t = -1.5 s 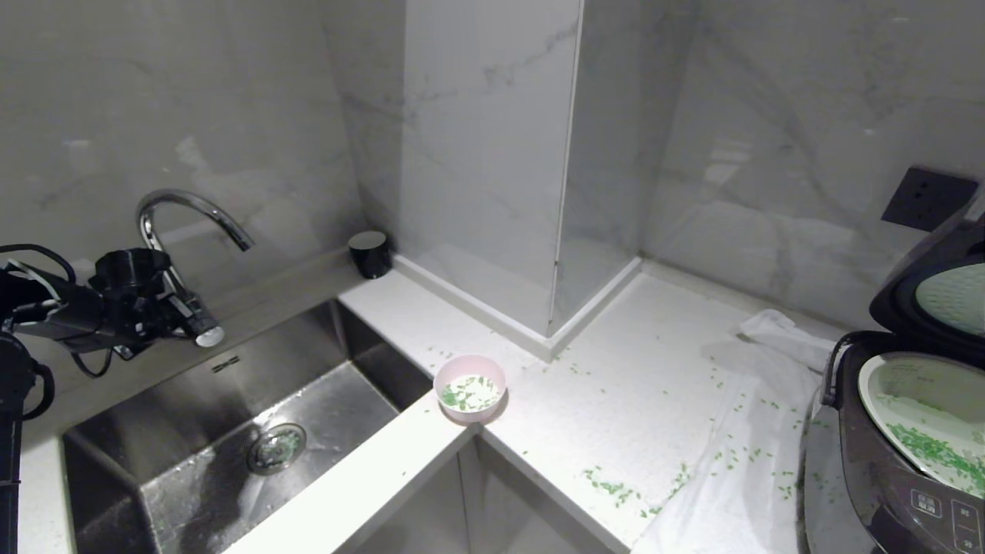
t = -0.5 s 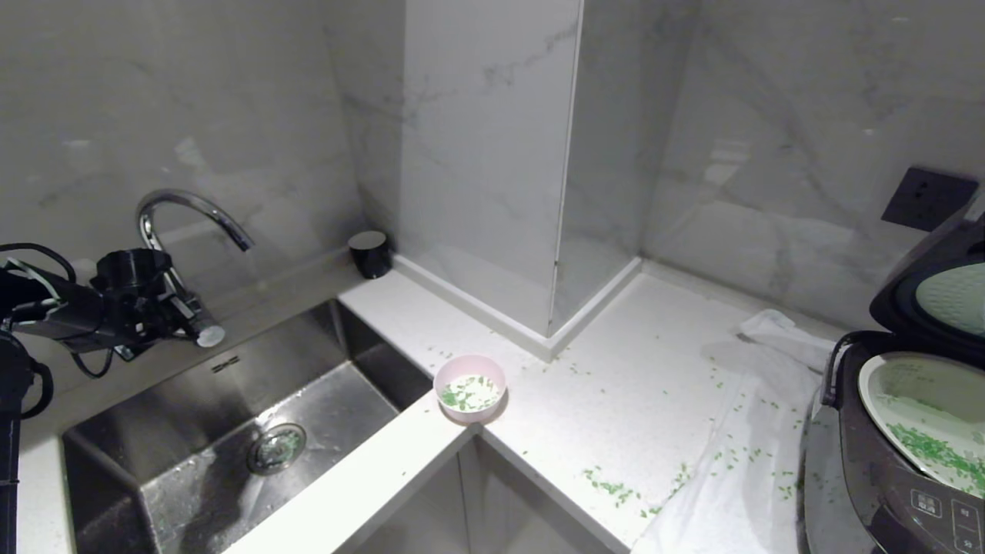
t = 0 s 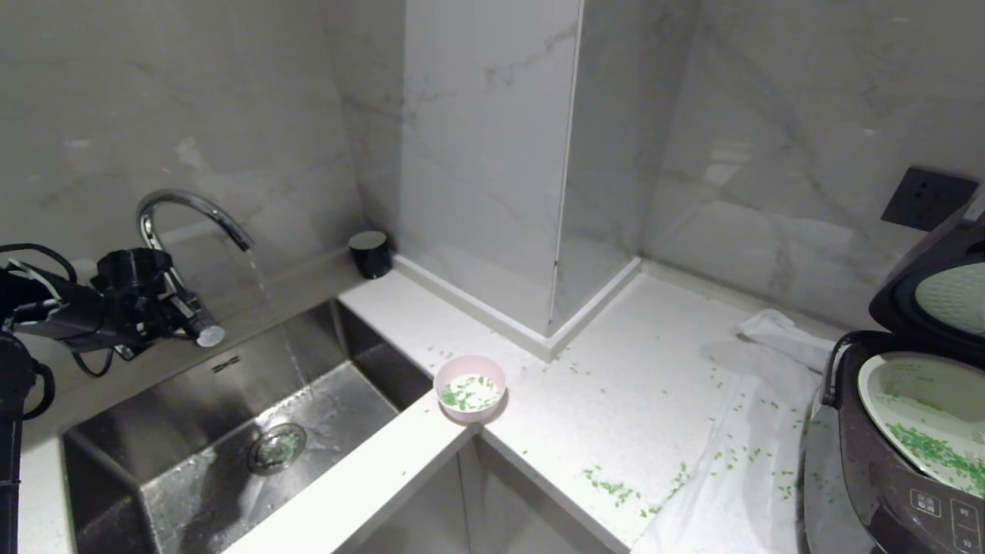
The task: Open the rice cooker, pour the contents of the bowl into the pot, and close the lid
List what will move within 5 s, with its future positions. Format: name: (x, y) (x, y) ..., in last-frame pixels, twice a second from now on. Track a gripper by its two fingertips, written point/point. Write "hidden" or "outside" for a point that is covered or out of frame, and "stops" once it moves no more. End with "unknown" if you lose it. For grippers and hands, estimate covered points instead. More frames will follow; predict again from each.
robot's left gripper: (153, 333)/(159, 330) (142, 341)/(169, 323) (131, 346)/(179, 316) (120, 358)/(179, 321) (165, 375)/(230, 337) (252, 365)/(318, 336) (355, 350)/(420, 333) (412, 358)/(474, 351) (421, 379)/(482, 375) (424, 395)/(485, 392) (443, 403)/(473, 403)

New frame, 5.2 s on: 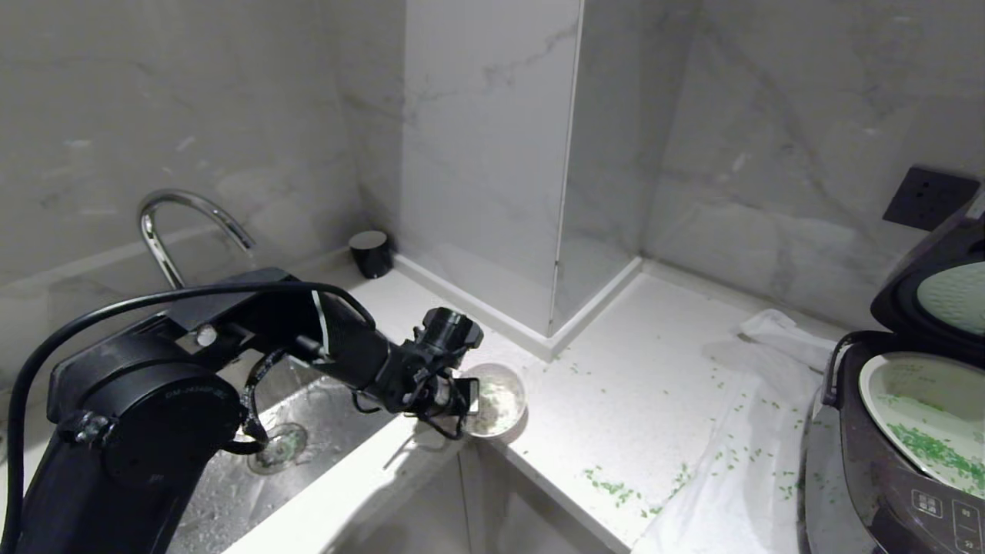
pink bowl: (489, 400) (489, 403) (479, 399) (469, 393) (448, 385) (439, 386) (394, 377) (349, 368) (316, 360) (291, 352) (276, 344)
robot's left gripper: (455, 404)/(460, 404) (455, 407)/(458, 407) (449, 404)/(451, 404) (437, 391)/(439, 390) (412, 389)/(414, 389) (411, 390)/(413, 390) (384, 391)/(386, 391) (323, 380)/(325, 379) (282, 375)/(284, 374) (261, 366)/(263, 365) (251, 362)/(252, 360)

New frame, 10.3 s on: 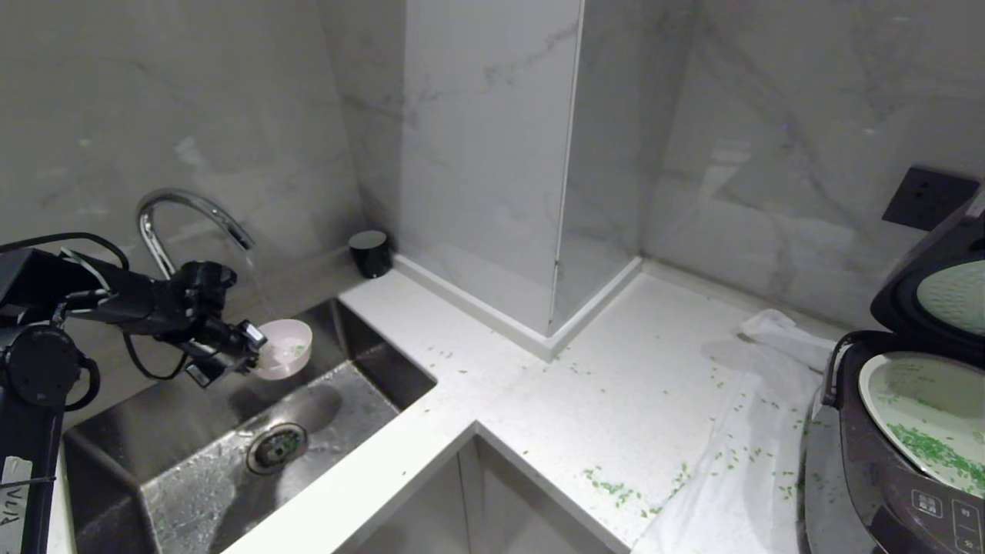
pink bowl: (280, 349) (280, 348) (276, 344) (275, 344) (274, 345) (274, 346) (279, 348) (297, 354) (322, 358) (364, 354) (418, 361)
robot's left gripper: (252, 365)/(253, 364) (252, 365)/(254, 364) (250, 359)/(252, 358) (247, 360)/(249, 358) (248, 360)/(249, 359) (248, 361)/(249, 359) (249, 362)/(250, 361) (261, 368)/(263, 367) (291, 375)/(293, 374) (336, 367)/(338, 366) (389, 369)/(391, 368)

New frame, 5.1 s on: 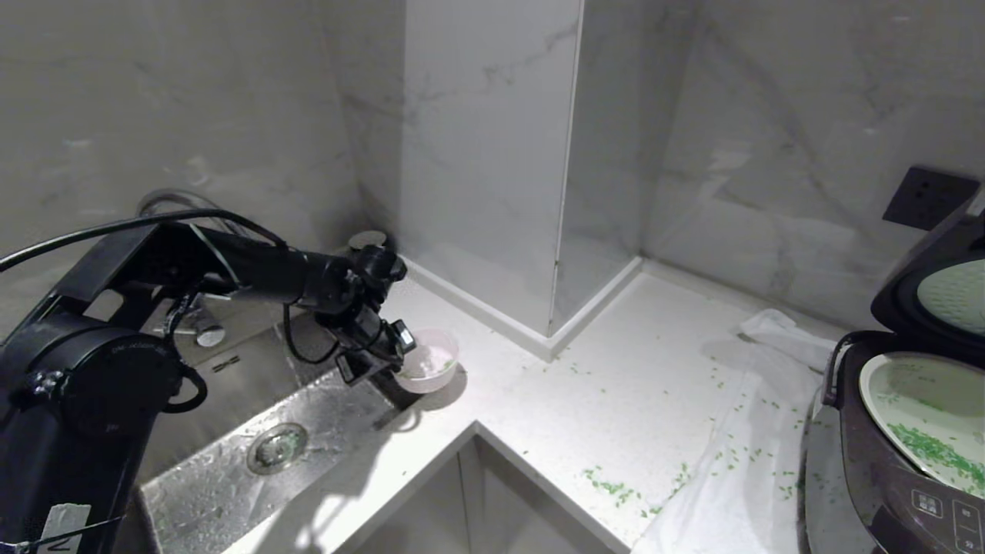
pink bowl: (425, 362) (457, 373) (490, 385) stops
robot's left gripper: (396, 370)/(398, 369) (436, 370)/(438, 369) (462, 386)/(464, 386) (458, 390)/(478, 382) (431, 380)/(473, 360) (354, 387)/(413, 358) (238, 396)/(308, 356) (156, 391)/(230, 345) (153, 368)/(190, 344) (177, 345)/(179, 344) (168, 345)/(170, 343)

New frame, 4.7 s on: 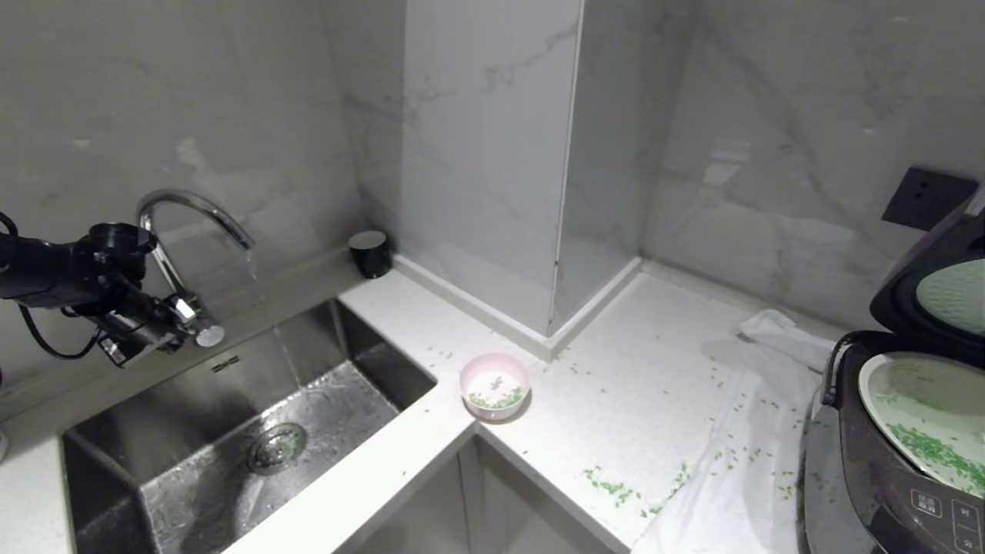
robot's left gripper: (174, 344)/(176, 342) (164, 344)/(166, 343) (165, 338)/(167, 337) (154, 337)/(156, 336) (155, 332)/(157, 330) (157, 330)/(158, 328) (162, 345)/(163, 344) (209, 376)/(212, 374) (248, 388)/(251, 387) (235, 369)/(237, 368) (16, 377)/(20, 377)

